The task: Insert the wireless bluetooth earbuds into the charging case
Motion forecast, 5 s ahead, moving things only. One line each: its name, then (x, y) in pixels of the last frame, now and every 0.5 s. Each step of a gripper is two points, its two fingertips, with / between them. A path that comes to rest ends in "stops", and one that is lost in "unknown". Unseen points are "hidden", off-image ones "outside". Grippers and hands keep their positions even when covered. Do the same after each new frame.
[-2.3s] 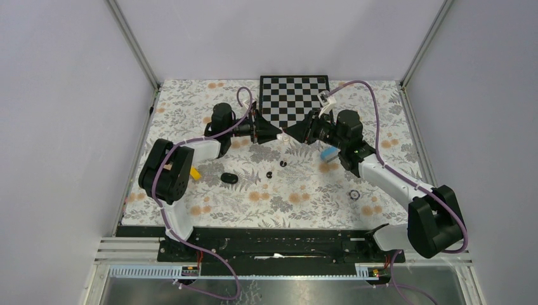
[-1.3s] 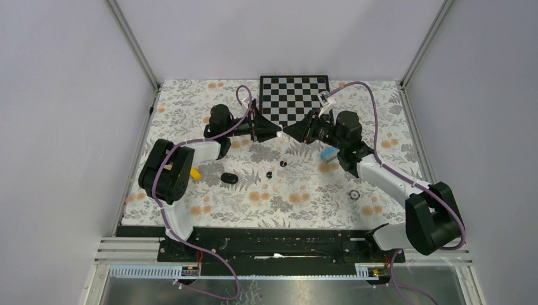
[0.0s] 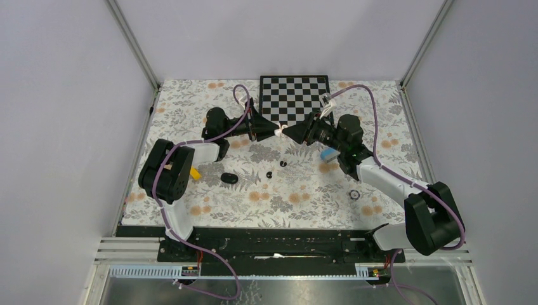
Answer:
white charging case: (280, 131) (280, 131) (268, 136) (243, 146) (230, 150) (228, 151) (228, 152) (228, 152) (228, 152) (230, 152) (234, 154)
first white earbud: (282, 130) (282, 131) (269, 137) (243, 147) (231, 151) (229, 152) (229, 152) (229, 152) (229, 152) (231, 153) (235, 155)
robot's left gripper: (280, 129)/(279, 126) (279, 128)/(279, 125) (272, 139)/(273, 136) (240, 144)/(241, 141) (224, 147)/(226, 144) (225, 149)/(226, 146) (225, 150)/(226, 147) (225, 150)/(226, 147) (225, 150)/(226, 147) (225, 150)/(227, 147) (232, 153)/(234, 150)
robot's right gripper: (283, 130)/(287, 129) (284, 133)/(294, 131) (289, 128)/(303, 125) (281, 142)/(294, 139) (255, 134)/(264, 131) (247, 136)/(255, 133) (248, 138)/(254, 135) (246, 136)/(252, 133) (249, 135)/(252, 133) (263, 149)/(266, 147) (294, 169)/(296, 167)

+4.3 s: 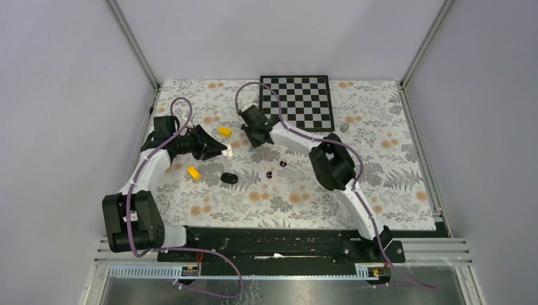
white charging case: (228, 152) (233, 153) (241, 157) (242, 155) (244, 152) stops
first white earbud: (229, 152) (233, 154) (242, 157) (244, 156) (245, 153) stops
robot's left gripper: (225, 150)/(226, 147) (227, 151)/(229, 148) (239, 156)/(241, 153) (240, 153)/(242, 150) (241, 151)/(243, 148) stops
robot's right gripper: (255, 143)/(257, 142) (280, 156)/(283, 154) (298, 173)/(300, 172) (297, 176)/(300, 174) (294, 180)/(303, 175) (290, 179)/(305, 171) (297, 182)/(312, 174) (304, 179)/(318, 174) (296, 182)/(312, 178) (301, 173)/(317, 169) (300, 170)/(308, 169)

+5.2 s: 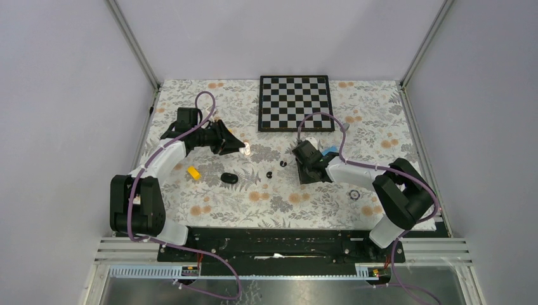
robot's right gripper: (303, 179)/(309, 178) (294, 179)/(302, 178) (292, 173)/(300, 171) (300, 179)/(312, 177) (287, 175)/(298, 173) (282, 171)/(292, 169) (279, 166)/(292, 163) (282, 175)/(294, 173) (285, 175)/(295, 172) (286, 175)/(293, 172) (287, 173)/(291, 171)

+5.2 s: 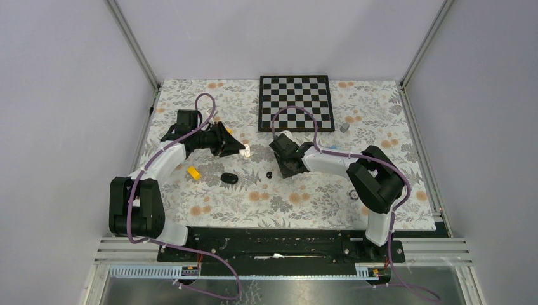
white charging case: (245, 152) (250, 153) (255, 155) (259, 157) (264, 159) (268, 159) (272, 155) stops
first white earbud: (246, 152) (251, 155) (256, 157) (260, 159) (265, 161) (269, 160) (272, 157) (274, 156) (273, 159) stops
robot's left gripper: (242, 150)/(244, 147) (242, 150)/(244, 147) (242, 150)/(244, 147) (245, 155)/(247, 152) (257, 159)/(259, 156) (268, 154)/(269, 151) (272, 151)/(273, 148) (272, 151)/(274, 148) stops
robot's right gripper: (286, 174)/(294, 171) (287, 174)/(295, 171) (289, 173)/(294, 172) (289, 173)/(293, 172) (290, 155)/(294, 154) (282, 139)/(286, 137) (280, 140)/(283, 138) (278, 143)/(282, 140) (276, 147)/(280, 143) stops

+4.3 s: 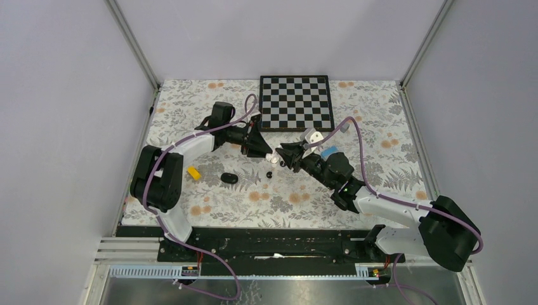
robot's right gripper: (276, 147)/(280, 144) (274, 148)/(277, 145) (275, 150)/(278, 147) (275, 150)/(278, 147) (277, 151)/(280, 148) (278, 152)/(281, 149) (279, 151)/(282, 148) (279, 151)/(282, 148) (275, 158)/(279, 153) (272, 161)/(281, 151) (279, 162)/(297, 146)

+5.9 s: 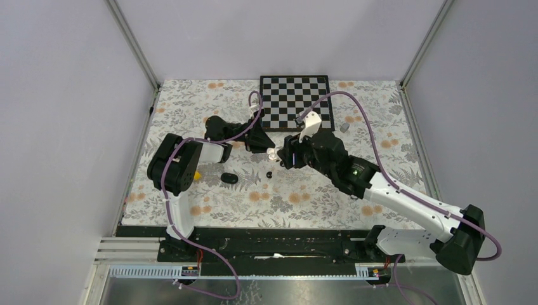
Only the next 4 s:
robot's right gripper: (278, 152)/(291, 146) (274, 151)/(282, 148) (273, 152)/(281, 148) (271, 151)/(280, 148) (273, 148)/(282, 145) (274, 149)/(282, 147) (275, 147)/(280, 146) (278, 146)/(281, 145) (280, 144)/(283, 142)

